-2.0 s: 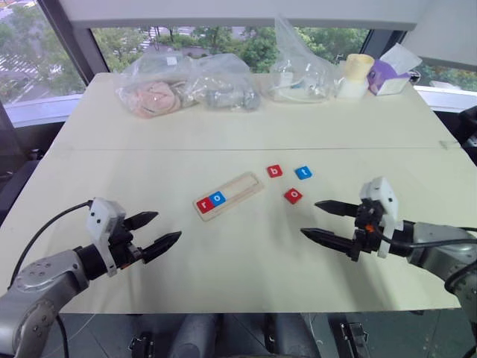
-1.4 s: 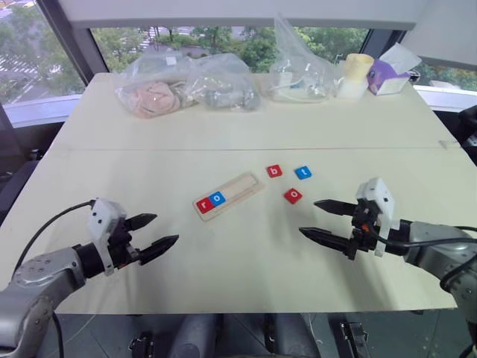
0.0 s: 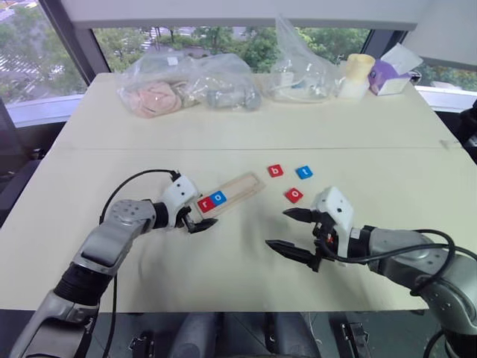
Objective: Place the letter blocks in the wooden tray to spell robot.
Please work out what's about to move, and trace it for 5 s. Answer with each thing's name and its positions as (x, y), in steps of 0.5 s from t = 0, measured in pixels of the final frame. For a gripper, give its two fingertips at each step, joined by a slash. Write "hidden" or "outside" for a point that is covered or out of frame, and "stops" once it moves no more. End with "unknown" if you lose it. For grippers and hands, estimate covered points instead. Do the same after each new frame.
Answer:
wooden tray: (230, 196) (234, 197) (242, 202) (245, 213) (241, 213) stops
red letter r block: (206, 204) (211, 206) (217, 201) (218, 208) (214, 208) stops
blue letter o block: (218, 198) (223, 199) (232, 200) (233, 209) (229, 210) stops
red letter b block: (276, 171) (276, 171) (276, 171) (274, 171) (268, 170) (267, 169) (261, 169) (302, 155) (320, 208) (312, 216) (313, 216)
red letter o block: (294, 195) (294, 195) (294, 195) (292, 195) (287, 193) (285, 194) (279, 192) (284, 192) stops
blue letter t block: (304, 172) (305, 173) (304, 173) (302, 172) (297, 171) hidden (292, 169) stops
left gripper: (201, 195)/(218, 220) (205, 197)/(220, 219) (218, 190)/(218, 216) (217, 196)/(213, 224) (204, 195)/(201, 223) (188, 157)/(204, 181) (183, 172)/(203, 195) (208, 189)/(222, 217) (214, 193)/(224, 222) (213, 194)/(224, 225) (215, 213)/(216, 252)
right gripper: (282, 212)/(265, 241) (282, 210)/(265, 239) (290, 217)/(271, 242) (291, 207)/(270, 230) (288, 183)/(266, 201) (265, 162)/(256, 175) (261, 162)/(254, 171) (302, 148)/(294, 156) (323, 204)/(312, 210) (318, 192)/(300, 206) (325, 206)/(310, 233)

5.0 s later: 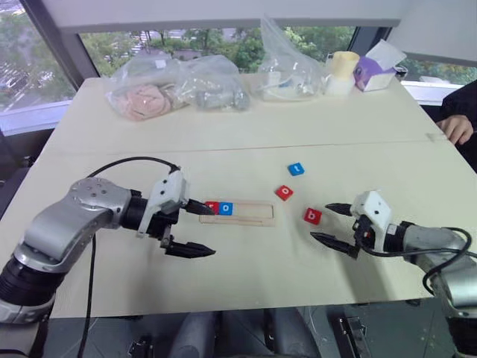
red letter b block: (313, 216) (309, 211) (279, 193) (243, 205) (241, 206) stops
left gripper: (215, 213)/(216, 252) (206, 214)/(211, 250) (184, 205)/(192, 237) (183, 209)/(193, 240) (183, 207)/(194, 237) (183, 205)/(195, 234) (187, 203)/(199, 233) (188, 202)/(200, 231) (190, 201)/(203, 229) (196, 191)/(211, 218) (210, 188)/(223, 218)
right gripper: (325, 206)/(310, 233) (312, 200)/(302, 219) (282, 186)/(275, 201) (242, 196)/(237, 213) (240, 188)/(235, 212) (238, 181)/(233, 212) (242, 180)/(234, 209) (252, 170)/(238, 197) (252, 168)/(238, 194) (271, 149)/(251, 171) (288, 158)/(265, 173)

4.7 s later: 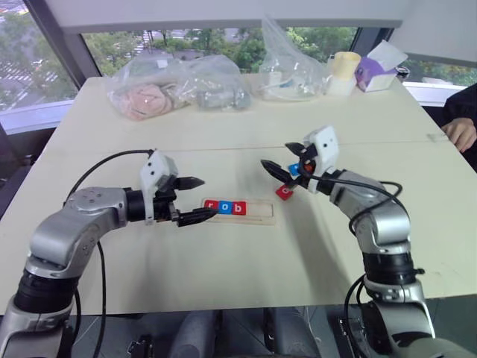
red letter o block: (285, 192) (283, 192) (285, 190) (311, 172) (315, 199) (319, 221) (317, 221) (317, 218) (317, 217) (304, 211) (256, 196)
left gripper: (205, 182)/(218, 210) (213, 192)/(226, 222) (219, 200)/(231, 233) (215, 202)/(227, 235) (217, 205)/(227, 239) (218, 209)/(226, 243) (216, 213)/(220, 248) (214, 213)/(220, 248) (214, 212)/(220, 247) (209, 208)/(216, 242) (193, 196)/(202, 227)
right gripper: (285, 145)/(261, 160) (290, 166)/(267, 181) (295, 183)/(275, 196) (316, 169)/(302, 175) (320, 190)/(304, 196) (331, 205)/(313, 216) (342, 197)/(328, 225) (320, 197)/(314, 228) (317, 201)/(313, 228) (306, 203)/(302, 218) (259, 189)/(253, 204)

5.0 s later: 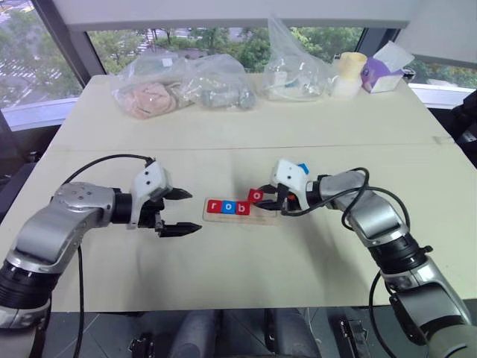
red letter o block: (256, 196) (255, 202) (254, 207) (254, 208) (253, 205) stops
left gripper: (193, 196)/(202, 227) (196, 197)/(206, 228) (199, 198)/(209, 229) (201, 199)/(212, 230) (201, 199)/(212, 230) (201, 199)/(213, 229) (201, 198)/(213, 229) (203, 193)/(215, 224) (205, 185)/(217, 217) (204, 183)/(216, 215) (209, 192)/(222, 223)
right gripper: (259, 189)/(253, 204) (257, 189)/(252, 210) (256, 189)/(250, 216) (254, 185)/(248, 216) (254, 181)/(248, 211) (262, 178)/(254, 208) (269, 175)/(261, 205) (276, 170)/(265, 195) (290, 161)/(276, 180) (298, 157)/(287, 168) (305, 168)/(296, 178)

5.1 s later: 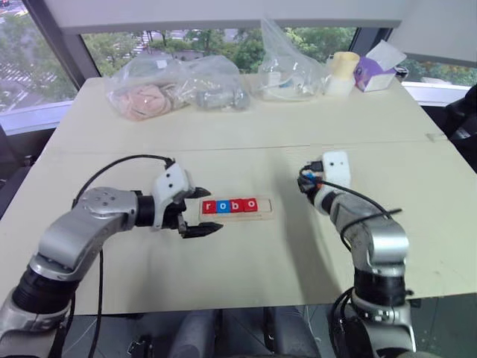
blue letter t block: (309, 177) (306, 210) (306, 213) (306, 216) (308, 216) (308, 216) (308, 216) (305, 213) (286, 211) stops
left gripper: (211, 193)/(224, 225) (215, 195)/(226, 228) (212, 196)/(221, 229) (209, 197)/(216, 230) stops
right gripper: (307, 171)/(298, 181) (309, 204)/(297, 210) (320, 197)/(310, 216) (331, 190)/(323, 222) (309, 187)/(309, 221) (323, 184)/(320, 217) (314, 191)/(313, 223) (304, 191)/(304, 223) (301, 208)/(301, 217) (296, 203)/(297, 214) (286, 197)/(288, 222)

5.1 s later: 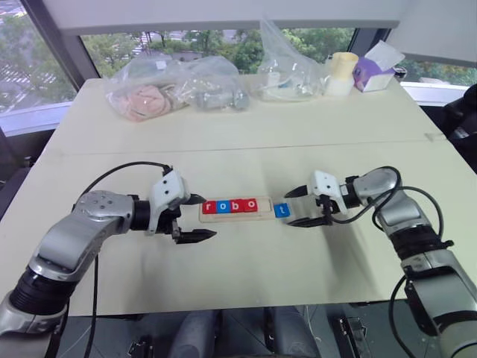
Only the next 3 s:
blue letter t block: (282, 210) (276, 204) (270, 198) (263, 203) (259, 204) stops
left gripper: (206, 201)/(217, 233) (206, 201)/(217, 234) (205, 201)/(216, 234) (206, 202)/(217, 235) (206, 202)/(217, 234) (204, 201)/(215, 232) (196, 193)/(210, 222)
right gripper: (284, 196)/(286, 224) (276, 193)/(278, 215) (268, 190)/(269, 206) (261, 196)/(262, 211) (256, 192)/(258, 217) (268, 176)/(263, 204) (277, 170)/(268, 199)

